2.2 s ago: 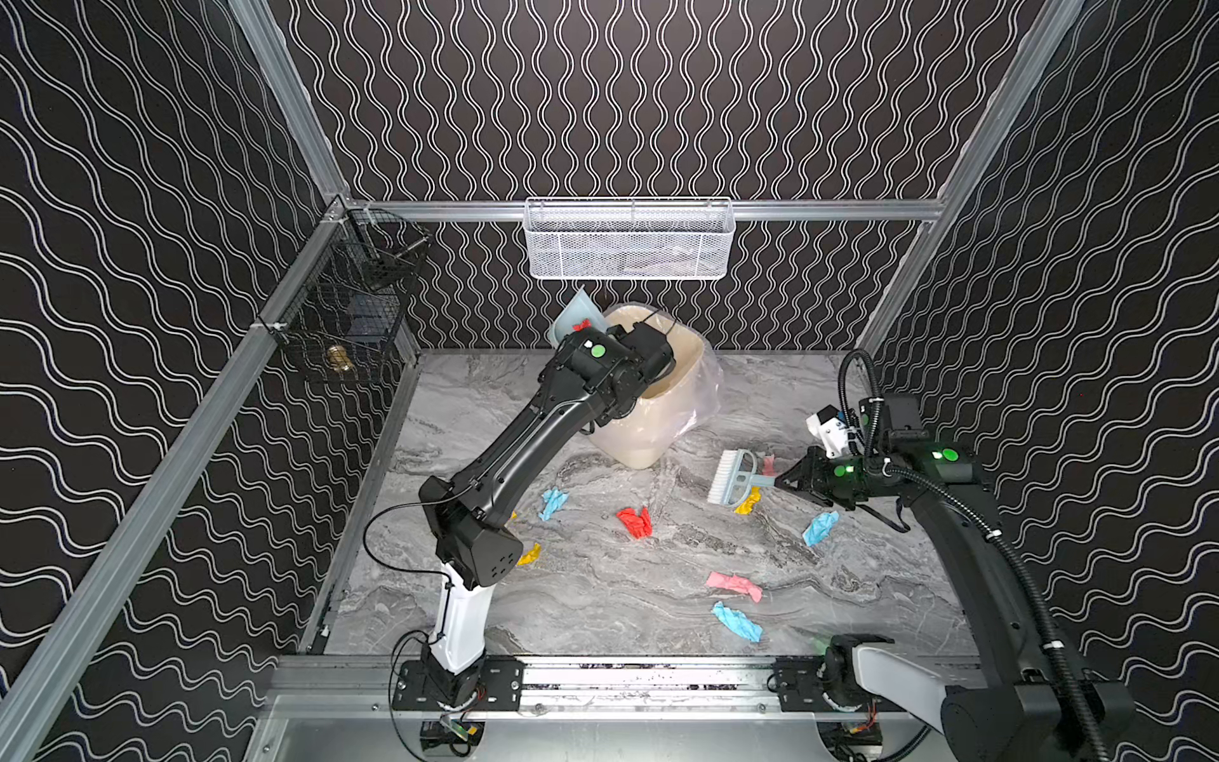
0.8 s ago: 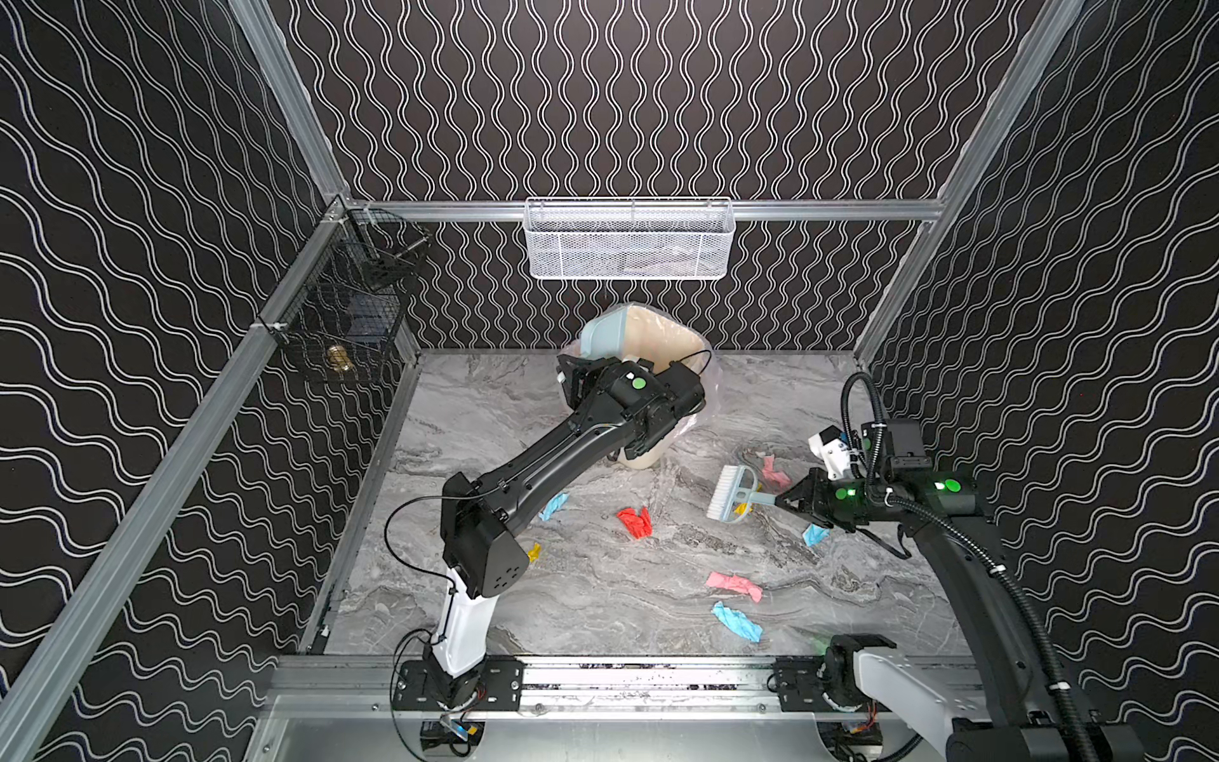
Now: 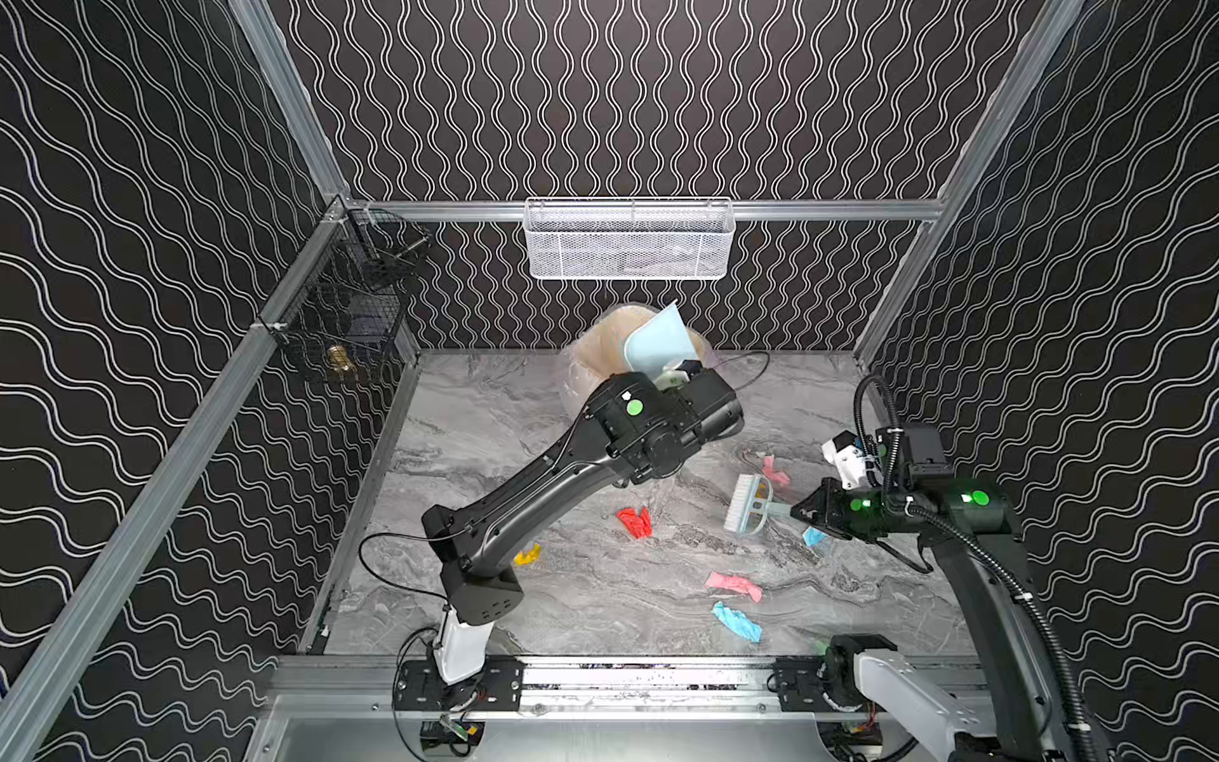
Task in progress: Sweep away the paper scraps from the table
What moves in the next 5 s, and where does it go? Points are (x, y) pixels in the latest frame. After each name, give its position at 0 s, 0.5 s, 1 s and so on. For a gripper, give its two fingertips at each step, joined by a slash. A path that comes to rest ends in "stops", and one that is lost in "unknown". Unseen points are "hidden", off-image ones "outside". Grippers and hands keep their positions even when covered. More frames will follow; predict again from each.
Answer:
light blue dustpan: (659, 343) (644, 457) (645, 521) (657, 551) (667, 576) stops
light blue hand brush: (756, 505) (778, 525) (786, 542) (784, 556) (777, 565) (749, 553) (747, 544) (730, 549) (698, 549) (701, 533) (705, 519)
pink paper scrap: (735, 585) (735, 585) (735, 585) (735, 585) (733, 585) (715, 580) (707, 578) (705, 574) (671, 583) hidden hidden
robot's left gripper: (606, 391)/(610, 397) (613, 517)/(617, 523) (598, 569)/(602, 576) (601, 585)/(604, 592) (602, 599)/(605, 605) stops
robot's right gripper: (793, 512)/(796, 513) (809, 530)/(812, 530) (815, 540)/(818, 541) (807, 567)/(810, 567) (792, 560)/(795, 560) (764, 550)/(767, 550) (766, 540)/(768, 539) (747, 543)/(749, 542) (708, 550)/(710, 549) (718, 539)/(721, 538) (729, 516)/(731, 516)

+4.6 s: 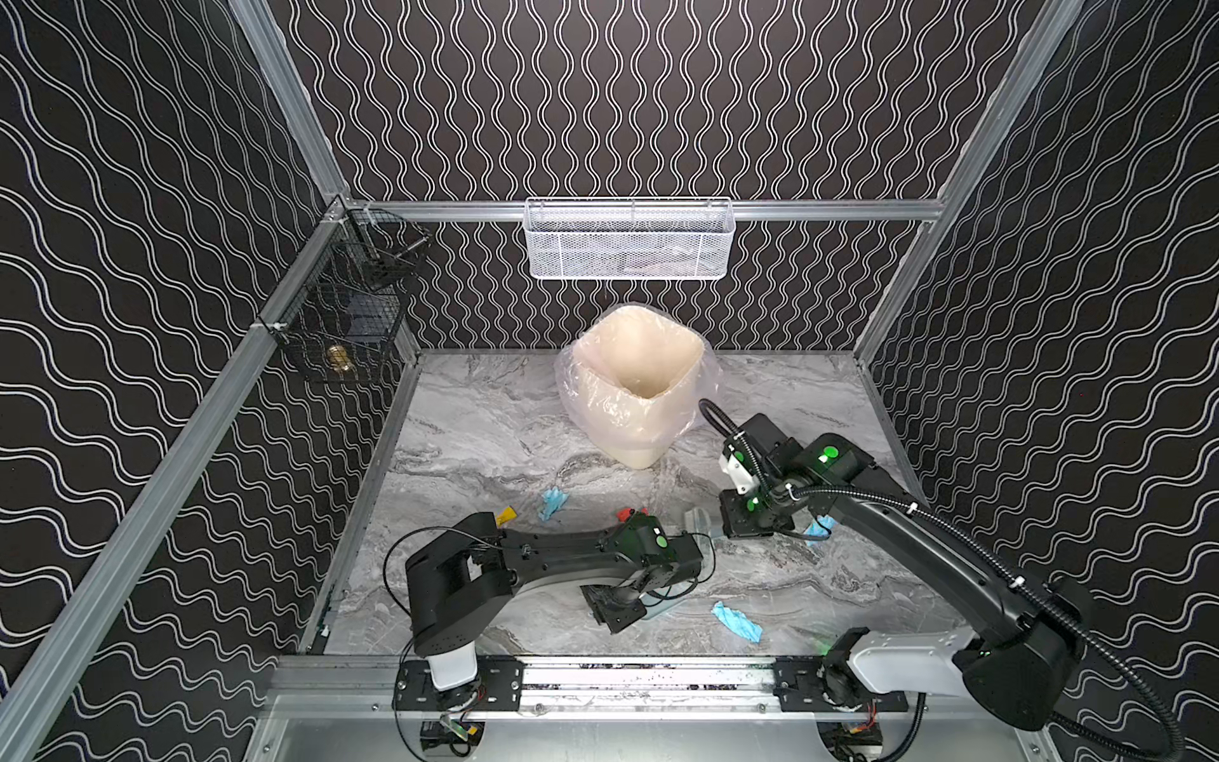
light blue dustpan: (653, 579) (659, 578) (661, 579) (654, 571) (629, 532) (571, 485) (528, 422) (524, 369) (550, 337) (575, 321) (597, 333)
light blue hand brush: (703, 530) (706, 516) (691, 521) (704, 512) (722, 489) (729, 482) (729, 477) (729, 473) (727, 488) (726, 506) (723, 512)
pink paper scrap: hidden hidden hidden hidden (636, 503) (581, 469) hidden hidden hidden hidden hidden
robot's left gripper: (593, 607)/(597, 614) (603, 606)/(607, 612) (610, 606)/(613, 612) (607, 600)/(610, 606) (599, 573)/(604, 578) (549, 541)/(555, 545) (501, 487)/(509, 489) (486, 416)/(493, 418) (513, 375)/(519, 379) (539, 369)/(543, 374) (555, 357)/(557, 363)
robot's right gripper: (727, 531)/(729, 530) (728, 515)/(730, 515) (713, 530)/(715, 530) (729, 520)/(731, 520) (756, 486)/(758, 486) (768, 484)/(769, 484) (768, 477)/(769, 478) (768, 473)/(769, 474) (765, 488)/(767, 489) (763, 507)/(765, 507) (760, 510)/(762, 511)

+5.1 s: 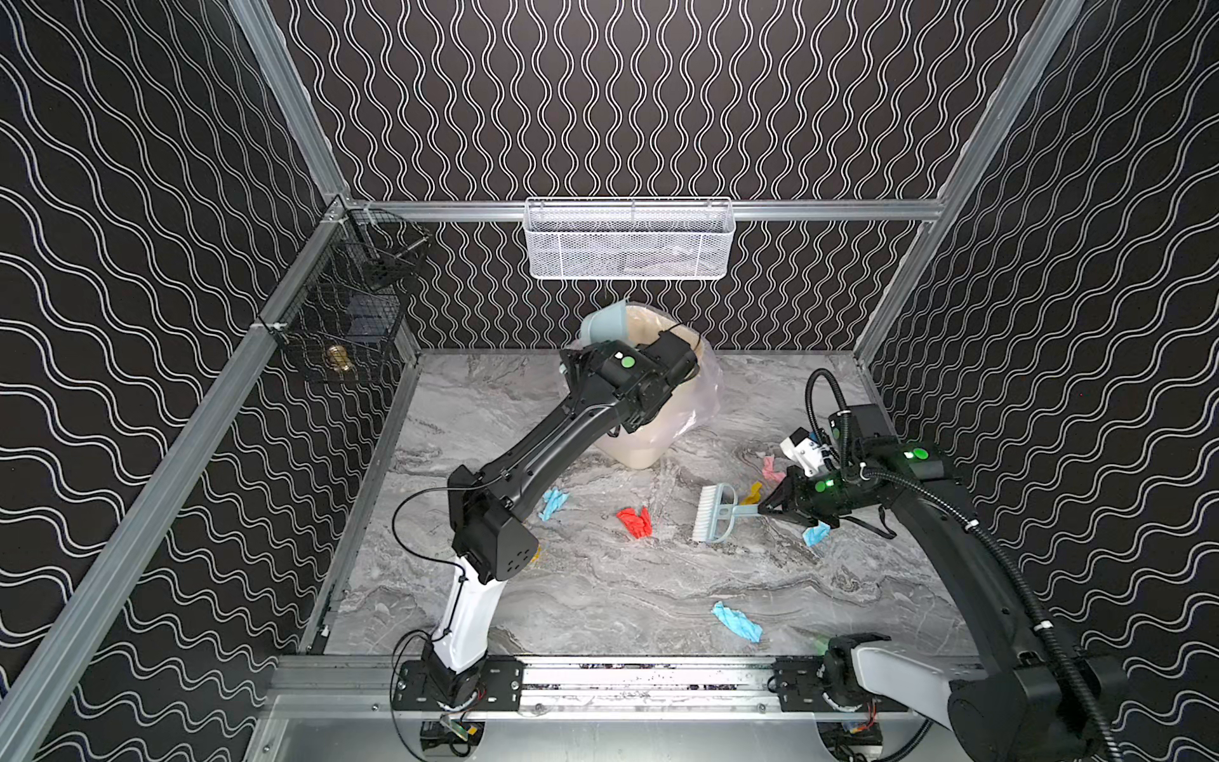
light blue dustpan: (602, 335) (608, 331) (615, 311) (646, 392) (656, 536) (668, 595) (674, 608) (678, 613) (678, 613) stops
light blue hand brush: (722, 512) (722, 512) (726, 505) (771, 535) (791, 565) (779, 586) (780, 602) (769, 607) (761, 598) (746, 584) (702, 579)
blue paper scrap: (737, 621) (737, 621) (737, 621) (737, 621) (737, 621) (737, 622) (738, 624) (731, 626) (711, 619) (700, 614) (683, 617)
robot's left gripper: (562, 354)/(563, 360) (564, 347)/(564, 353) (567, 343)/(569, 349) (597, 440)/(601, 446) (608, 587)/(612, 593) (605, 622)/(608, 629) stops
robot's right gripper: (760, 510)/(762, 511) (760, 511)/(762, 511) (763, 505)/(765, 506) (801, 536)/(803, 537) (808, 572)/(811, 573) (802, 586)/(804, 586) (803, 600)/(806, 600) (792, 603)/(794, 603) (768, 588)/(771, 588) (763, 579)/(765, 578) (719, 578)/(722, 578)

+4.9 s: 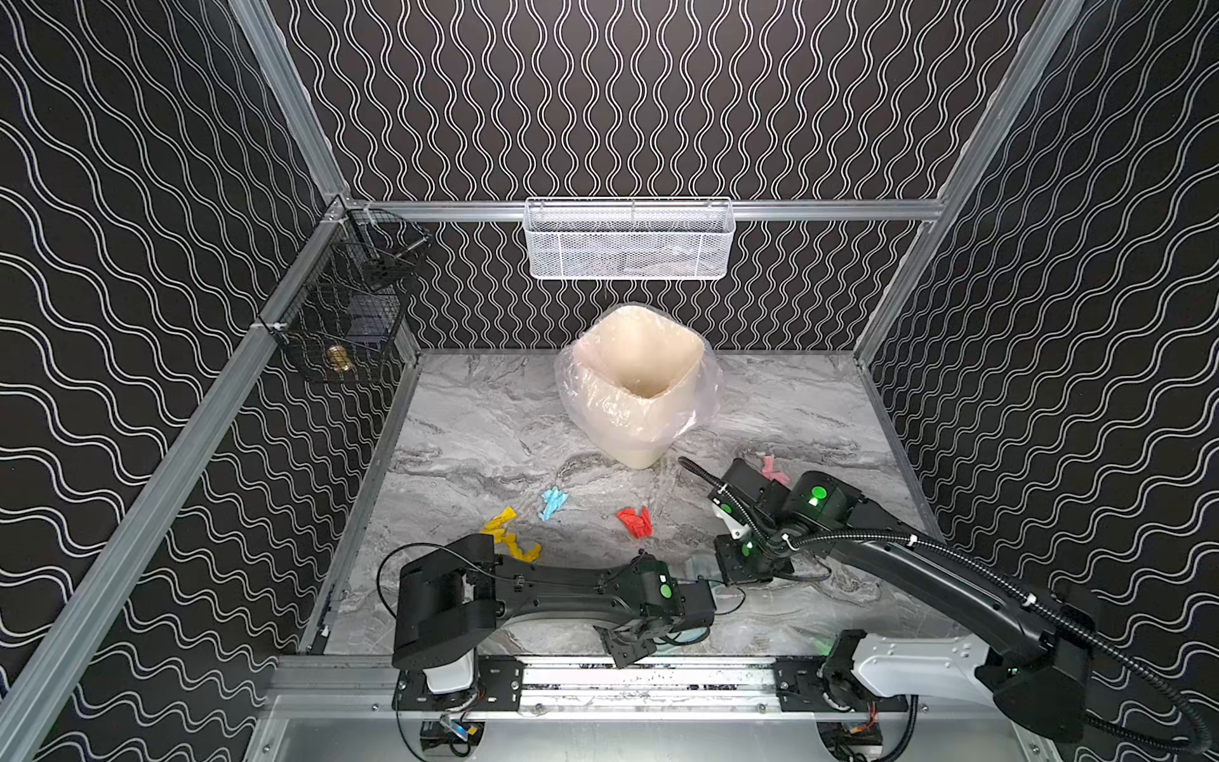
light blue dustpan: (670, 610) (665, 603) (658, 572) (659, 517) (603, 424) (556, 382) (547, 351) (562, 328) (576, 322) (588, 326) (600, 329)
light blue hand brush: (703, 581) (693, 569) (727, 533) (740, 500) (734, 491) (736, 487) (738, 488) (740, 497) (740, 504) (739, 509) (737, 514)
blue paper scrap: (684, 617) (680, 612) (666, 566) (661, 522) hidden (551, 371) hidden hidden hidden hidden hidden
robot's left gripper: (608, 630)/(611, 637) (607, 625)/(610, 631) (612, 607)/(616, 613) (612, 563)/(617, 568) (566, 489)/(573, 492) (516, 431)/(523, 434) (514, 391)/(520, 394) (536, 375)/(541, 379) (543, 366)/(547, 371) (551, 344)/(553, 350) (562, 342)/(562, 348)
robot's right gripper: (725, 579)/(727, 578) (711, 574)/(713, 574) (753, 531)/(755, 532) (769, 504)/(772, 504) (764, 495)/(766, 495) (767, 491)/(769, 491) (770, 493)/(772, 493) (772, 502)/(774, 503) (773, 512)/(775, 512) stops

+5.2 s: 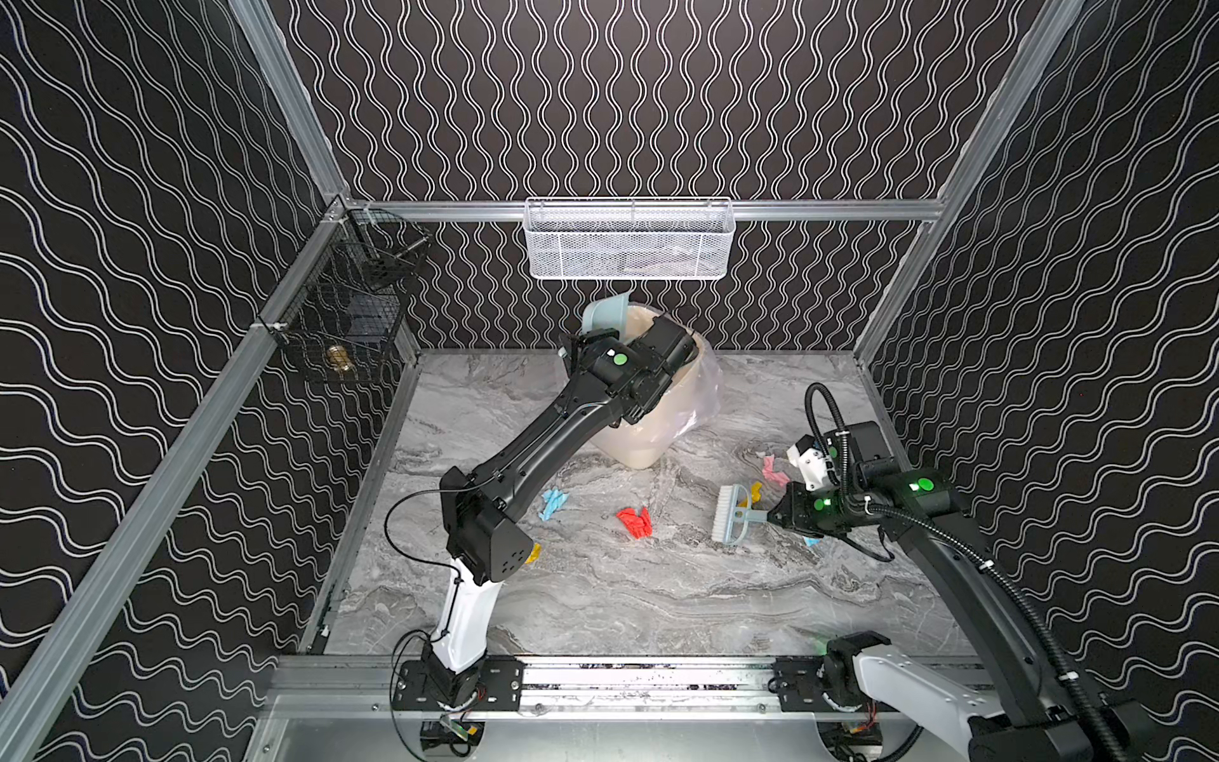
light blue dustpan: (604, 326) (644, 311) (689, 379) (695, 453) (700, 503) (694, 527) (688, 537) (684, 559) (693, 570) stops
light blue hand brush: (737, 514) (775, 486) (863, 499) (880, 543) (866, 540) (847, 530) (807, 540) (793, 548) (792, 552) (769, 552) (735, 556)
blue paper scrap: (819, 528) (819, 528) (819, 528) (819, 528) (819, 528) (819, 528) (791, 545) (767, 563) (766, 564) (747, 565) (714, 573)
robot's left gripper: (562, 338)/(562, 344) (594, 339)/(595, 345) (642, 424)/(646, 429) (660, 494)/(664, 500) (654, 530)/(657, 536) (646, 548)/(650, 554) (639, 559)/(643, 565) (635, 582)/(639, 587) stops
robot's right gripper: (770, 517)/(772, 517) (802, 493)/(805, 494) (870, 498)/(873, 499) (892, 536)/(895, 537) (873, 531)/(875, 532) (849, 510)/(852, 511) (808, 527)/(810, 527) (803, 536)/(805, 536) (804, 539)/(807, 539) (786, 539)/(789, 539) (749, 540)/(752, 540)

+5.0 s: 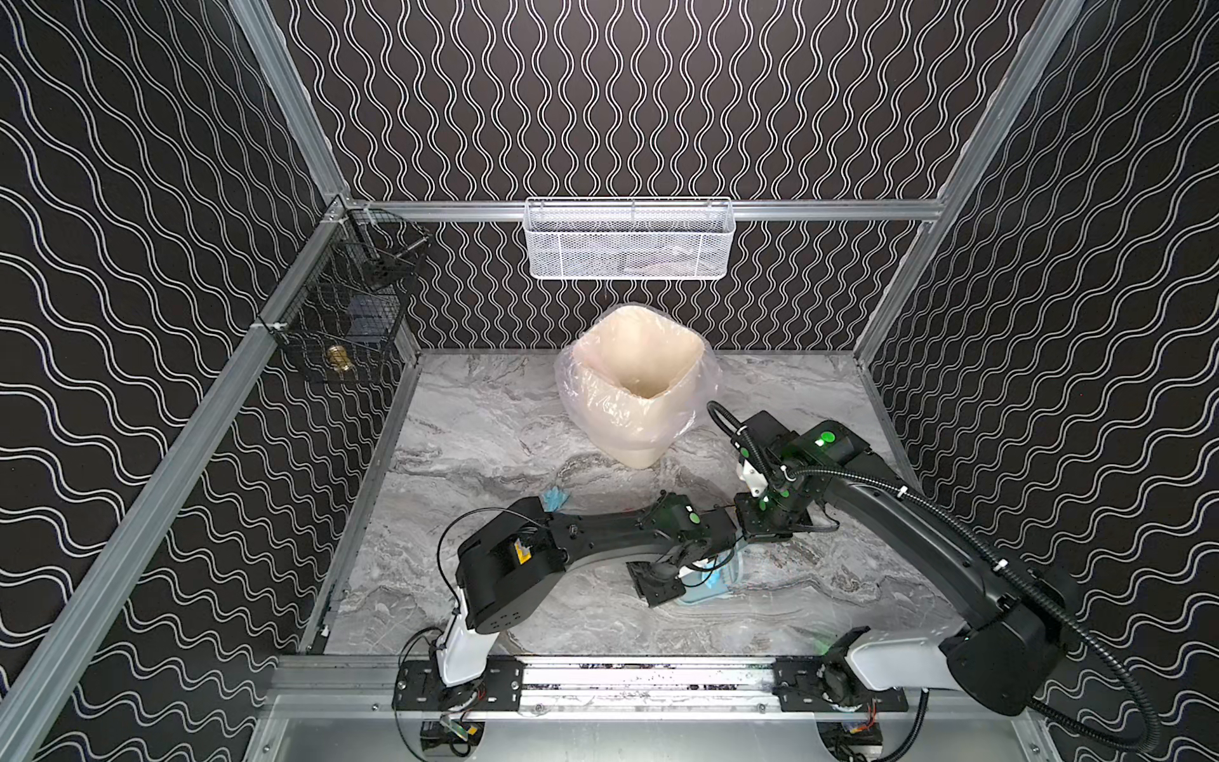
light blue dustpan: (691, 571) (691, 571) (691, 571) (691, 570) (684, 539) (631, 472) (562, 417) (538, 376) (557, 340) (577, 331) (594, 328)
light blue hand brush: (735, 556) (742, 546) (737, 528) (733, 526) (752, 484) (748, 475) (750, 470) (749, 493) (749, 510) (747, 520) (747, 526)
blue paper scrap: (714, 573) (702, 570) (699, 570) (699, 568) (689, 543) hidden (552, 410) (543, 378) hidden hidden hidden
robot's left gripper: (641, 584)/(643, 590) (641, 585)/(643, 591) (641, 584)/(644, 591) (642, 583)/(645, 589) (634, 561)/(637, 567) (591, 529)/(597, 534) (523, 470)/(530, 472) (503, 416)/(510, 419) (523, 395)/(529, 399) (541, 378)/(545, 383) (553, 360)/(555, 366)
robot's right gripper: (749, 540)/(752, 540) (758, 534)/(761, 534) (753, 518)/(756, 518) (751, 511)/(753, 511) (777, 481)/(779, 482) (774, 473)/(776, 474) (781, 466)/(783, 467) (781, 493)/(784, 494) (781, 508)/(783, 509) (781, 516)/(783, 516) (780, 521)/(782, 522)

